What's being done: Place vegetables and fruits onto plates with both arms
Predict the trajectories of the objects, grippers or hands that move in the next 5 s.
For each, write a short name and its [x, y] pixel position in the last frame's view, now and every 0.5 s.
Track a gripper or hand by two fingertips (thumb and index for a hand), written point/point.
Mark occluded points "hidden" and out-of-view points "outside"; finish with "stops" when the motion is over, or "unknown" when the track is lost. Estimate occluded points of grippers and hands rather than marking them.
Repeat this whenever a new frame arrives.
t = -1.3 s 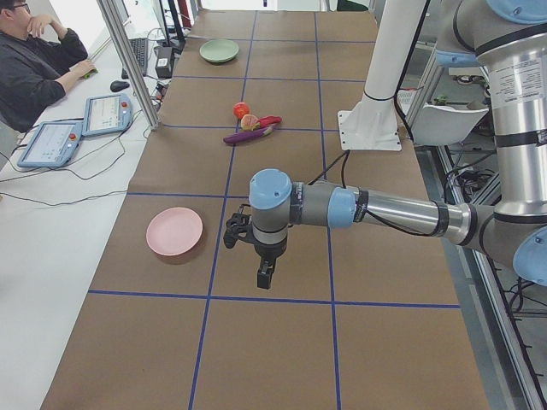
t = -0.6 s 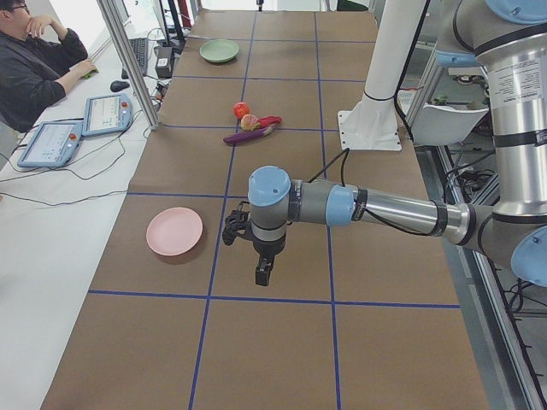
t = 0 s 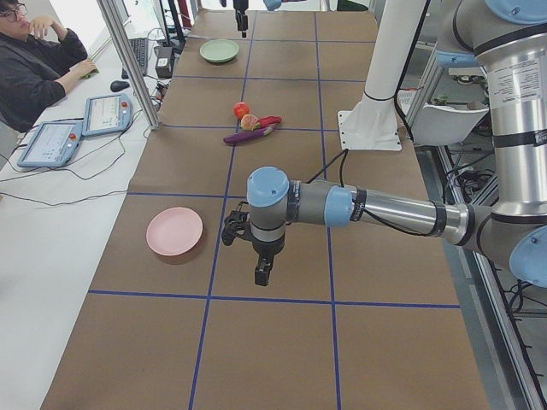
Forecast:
red pomegranate: [241, 110] [241, 110] [241, 110] [241, 110] [233, 92] [224, 74] [216, 57] [219, 46] [222, 35] [224, 39] [224, 44]
robot's right gripper: [242, 35]/[238, 28] [235, 65]/[231, 56] [227, 98]/[225, 86] [233, 112]/[231, 99] [240, 116]/[238, 103] [232, 102]/[231, 91] [216, 59]/[213, 51] [219, 38]/[216, 31] [221, 34]/[222, 27] [219, 39]/[221, 32] [213, 34]/[215, 29]

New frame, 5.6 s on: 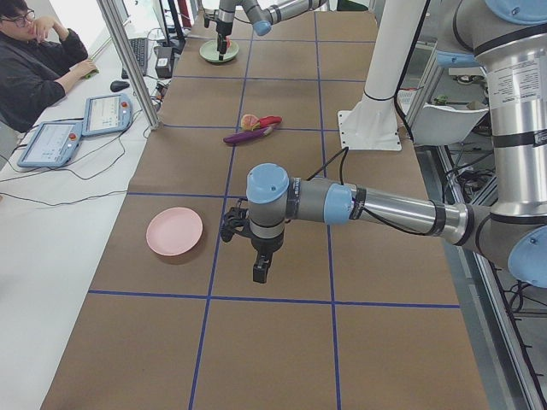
yellow-pink peach: [249, 122] [249, 122] [249, 122] [249, 122] [245, 117] [230, 99] [215, 80] [211, 61] [214, 45] [220, 48] [220, 48]
robot's left gripper: [262, 280]/[271, 252] [262, 280]/[271, 252] [263, 281]/[272, 253] [262, 281]/[272, 253] [263, 283]/[272, 254] [263, 282]/[272, 254] [262, 281]/[271, 253] [262, 280]/[271, 252] [261, 280]/[271, 252] [260, 278]/[269, 251] [253, 273]/[264, 245]
robot's right gripper: [218, 57]/[216, 49] [228, 93]/[228, 82] [235, 115]/[236, 102] [240, 123]/[241, 108] [245, 126]/[245, 112] [243, 124]/[244, 112] [215, 92]/[216, 82] [204, 52]/[203, 43] [211, 45]/[211, 38] [215, 42]/[216, 34] [214, 21]/[215, 14]

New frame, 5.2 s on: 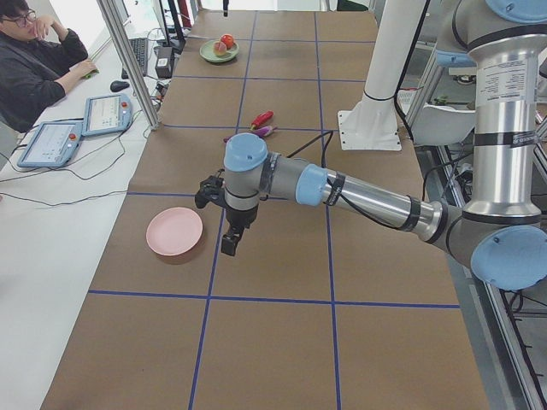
purple eggplant: [250, 136] hidden [250, 136] [250, 136] [250, 136] [246, 138] [224, 150] [203, 163] [184, 177] [179, 196] [175, 215]
robot's left gripper: [232, 254]/[246, 229] [213, 199]/[225, 176] [233, 150]/[240, 130] [248, 139]/[249, 123] [249, 142]/[246, 128] [248, 146]/[245, 134] [245, 143]/[243, 137] [214, 152]/[215, 146] [174, 186]/[178, 180] [164, 223]/[169, 217] [162, 219]/[175, 204]
robot's right gripper: [224, 14]/[224, 7] [244, 6]/[245, 0] [257, 6]/outside stops

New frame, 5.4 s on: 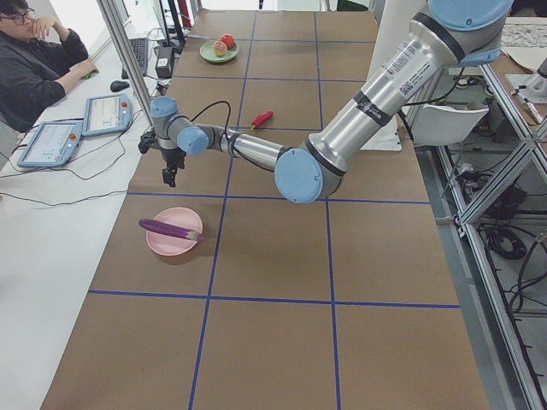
red chili pepper: [262, 119] [262, 119] [262, 119] [261, 118] [258, 117] [255, 116] [237, 128] [196, 157] [178, 180] [180, 197] [181, 213]
human hand (raised) on the left: [40, 32]/[32, 27] [40, 32]/[32, 27] [40, 32]/[32, 27] [52, 33]/[47, 30] [82, 38]/[84, 35] [113, 43]/[121, 41] [131, 45]/[143, 45] stops
robot's left gripper: [174, 187]/[183, 170] [221, 147]/[218, 131] [260, 130]/[250, 120] [269, 127]/[256, 118] [264, 127]/[252, 117] [257, 124]/[253, 120] [238, 122]/[236, 118] [190, 150]/[192, 145] [163, 205]/[168, 200] [162, 226]/[172, 214] [160, 221]/[173, 204]

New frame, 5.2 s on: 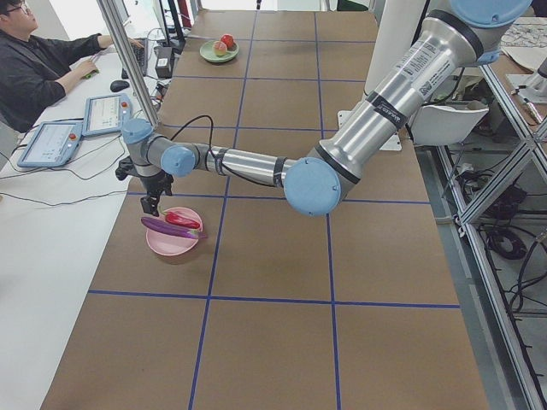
human hand (raised) on the left: [131, 45]/[143, 45] [131, 45]/[143, 46] [131, 45]/[143, 46] [131, 45]/[143, 46] [131, 45]/[143, 45] [131, 45]/[143, 45] [115, 36]/[124, 35] [94, 24]/[100, 22] [58, 19]/[57, 13] [32, 19]/[25, 11] [32, 19]/[26, 11]
robot's left gripper: [158, 217]/[170, 198] [166, 234]/[180, 212] [202, 270]/[215, 243] [229, 281]/[240, 253] [232, 283]/[242, 254] [232, 286]/[242, 257] [232, 284]/[242, 255] [233, 284]/[243, 255] stops

